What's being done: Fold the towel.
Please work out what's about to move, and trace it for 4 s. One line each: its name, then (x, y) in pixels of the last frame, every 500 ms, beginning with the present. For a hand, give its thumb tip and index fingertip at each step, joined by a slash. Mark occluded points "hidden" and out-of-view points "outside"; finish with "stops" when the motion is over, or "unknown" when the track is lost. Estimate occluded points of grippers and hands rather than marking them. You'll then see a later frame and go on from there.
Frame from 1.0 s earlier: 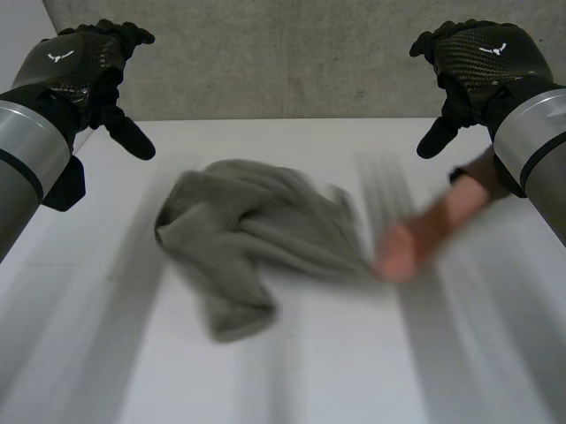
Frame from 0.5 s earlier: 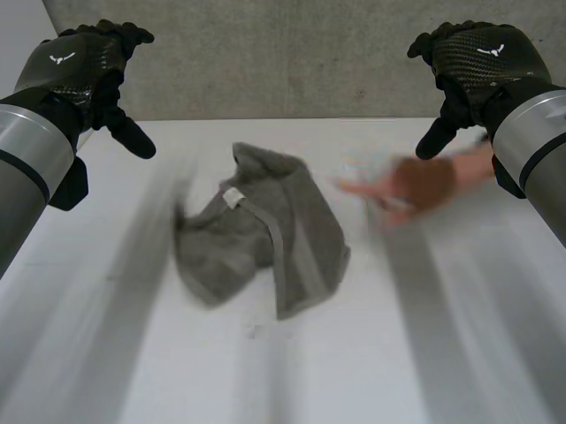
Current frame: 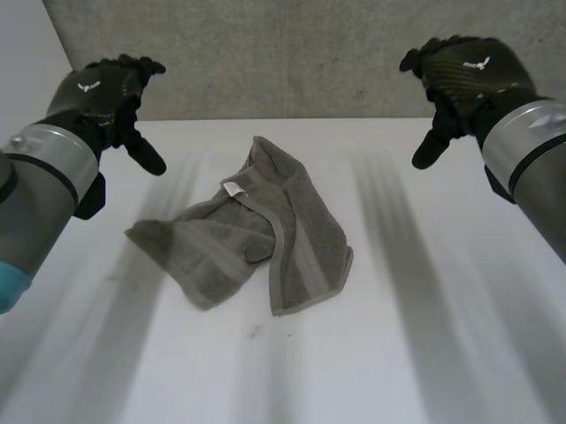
grey towel: (257, 232) (257, 232) (268, 231) (296, 226) (334, 216) (398, 192) (390, 202) (341, 215) (320, 223)
left robot hand: (161, 170)/(164, 71) (142, 218)/(147, 142) (150, 238)/(158, 159) (182, 241)/(194, 167) (216, 246)/(234, 177) (259, 256)/(280, 199) (278, 239)/(286, 229) (251, 232)/(261, 211) (245, 231)/(260, 200)
right robot hand: (417, 164)/(402, 69) (327, 238)/(307, 165) (305, 218)/(292, 167) (363, 144)/(345, 121) (409, 84)/(386, 84) outside outside (447, 190)/(440, 166) (465, 214)/(454, 161)

